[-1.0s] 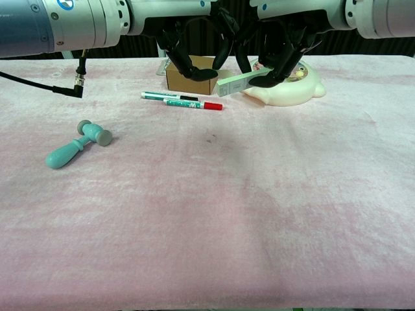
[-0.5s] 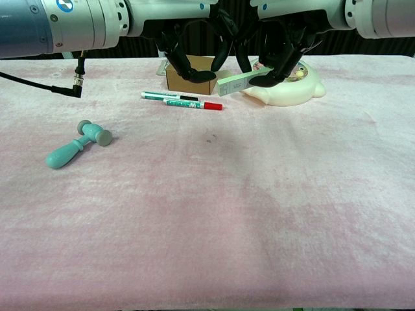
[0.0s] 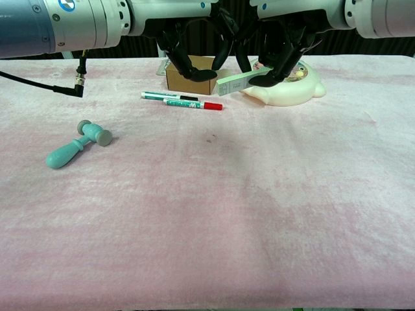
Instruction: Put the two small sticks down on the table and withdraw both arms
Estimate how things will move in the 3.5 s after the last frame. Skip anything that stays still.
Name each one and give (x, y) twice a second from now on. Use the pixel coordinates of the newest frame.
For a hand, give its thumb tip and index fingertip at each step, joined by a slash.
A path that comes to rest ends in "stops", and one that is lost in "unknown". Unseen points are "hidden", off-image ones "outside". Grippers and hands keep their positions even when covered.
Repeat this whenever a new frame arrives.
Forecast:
green sticky note pad: (244, 82) (258, 79) (291, 83) (308, 109) (300, 152) (300, 179) (301, 183) (301, 183)
thin pale green paper strip: (224, 74) (216, 72) (189, 75) (166, 100) (162, 149) (160, 168) stops
left robot hand: (216, 75)/(215, 69) (207, 73)/(205, 68) (177, 74)/(176, 70) (155, 98)/(155, 94) (155, 141)/(159, 139) (150, 163)/(179, 120) (123, 94)/(155, 28) outside
right robot hand: (249, 82)/(247, 73) (263, 79)/(261, 70) (295, 84)/(293, 74) (312, 110)/(310, 101) (303, 153)/(302, 144) (311, 188)/(290, 148) (375, 147)/(343, 92) outside

